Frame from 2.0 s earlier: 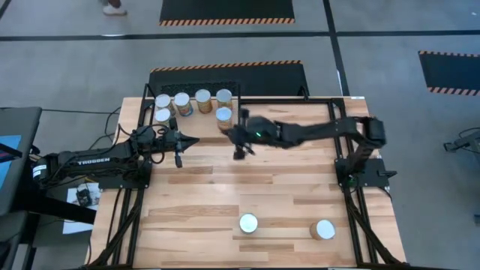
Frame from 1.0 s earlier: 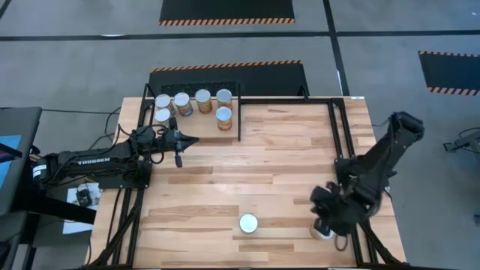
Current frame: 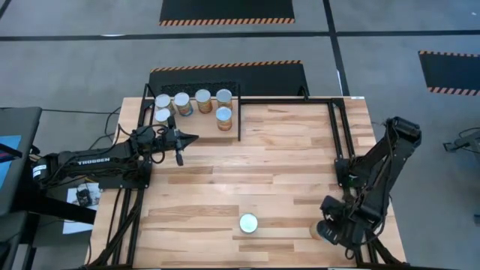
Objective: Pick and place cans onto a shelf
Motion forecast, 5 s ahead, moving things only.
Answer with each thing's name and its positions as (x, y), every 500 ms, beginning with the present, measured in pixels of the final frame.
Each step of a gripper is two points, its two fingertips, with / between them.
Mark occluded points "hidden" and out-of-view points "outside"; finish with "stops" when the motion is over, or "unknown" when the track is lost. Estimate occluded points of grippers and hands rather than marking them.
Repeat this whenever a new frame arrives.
orange-labelled tin can: (322, 230) (287, 208) (252, 185) (229, 175) (230, 166) (234, 160) (234, 160) (234, 160) (234, 160) (234, 160) (230, 157)
robot's left gripper: (198, 136)/(198, 136) (198, 136)/(198, 136) (198, 136)/(198, 136) (199, 137)/(199, 137) (199, 137)/(199, 137) (199, 137)/(199, 137) (201, 146)/(201, 146) (207, 151)/(207, 151) (228, 163)/(228, 163) (239, 165)/(240, 169) (235, 160)/(236, 163)
robot's right gripper: (327, 224)/(331, 217) (316, 207)/(316, 207) (260, 173)/(260, 173) (235, 169)/(235, 168) (229, 167)/(229, 163) (238, 166)/(238, 164) (252, 162)/(252, 161) (264, 148)/(264, 147) (264, 150)/(264, 149) stops

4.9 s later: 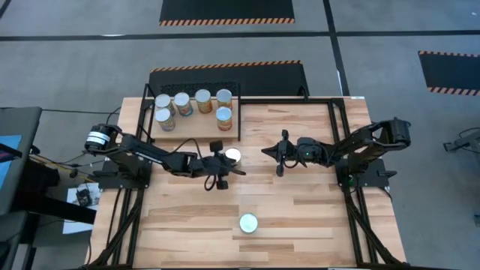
orange-labelled tin can: (233, 159) (218, 148) (206, 136) (201, 123) (203, 119) stops
robot's left gripper: (236, 160)/(236, 164) (232, 161)/(232, 161) (203, 134)/(203, 134) (204, 123)/(204, 123) (206, 118)/(206, 118) (206, 117)/(206, 117) (207, 116)/(207, 116) (206, 114)/(208, 117) (209, 122)/(209, 123) (210, 125)/(210, 125) (210, 119)/(210, 119)

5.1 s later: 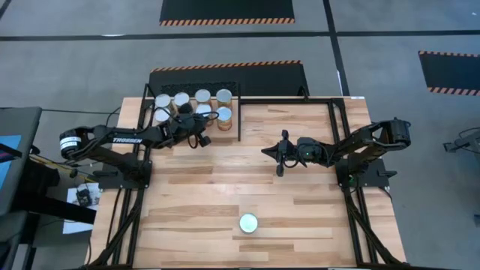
blue-labelled tin can: (248, 224) (248, 224) (248, 224) (248, 224) (248, 224) (236, 207) (217, 179) (197, 151) (186, 131) (184, 122) (184, 119)
robot's left gripper: (209, 118)/(209, 118) (210, 123)/(210, 123) (223, 177)/(223, 177) (236, 208)/(234, 212) (242, 227)/(240, 232) (245, 222)/(243, 226) (236, 206)/(236, 206) (204, 153)/(204, 153) (183, 128)/(183, 128) (186, 118)/(186, 118) (188, 117)/(188, 117)
robot's right gripper: (261, 151)/(262, 151) (261, 151)/(262, 151) (262, 148)/(262, 147) (261, 157)/(261, 157) (263, 171)/(263, 170) (263, 172)/(263, 171) (264, 177)/(264, 176) (265, 181)/(265, 181) stops

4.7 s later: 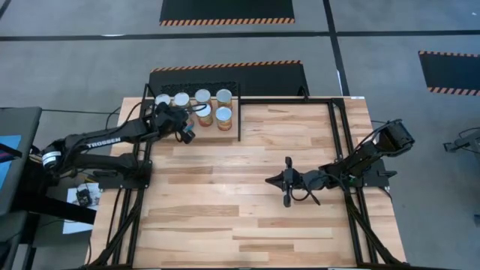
robot's left gripper: (187, 118)/(187, 118) (188, 116)/(188, 117) (188, 113)/(189, 115) (196, 116)/(196, 116) (211, 140)/(211, 140) (205, 150)/(206, 150) (198, 154)/(198, 154) (190, 154)/(190, 154) (188, 152)/(188, 152) stops
robot's right gripper: (265, 181)/(266, 180) (266, 181)/(266, 180) (266, 181)/(266, 180) (266, 182)/(266, 181) (267, 182)/(267, 181) (270, 178)/(270, 177) (284, 160)/(284, 159) (295, 153)/(295, 152) (300, 146)/(300, 145) stops

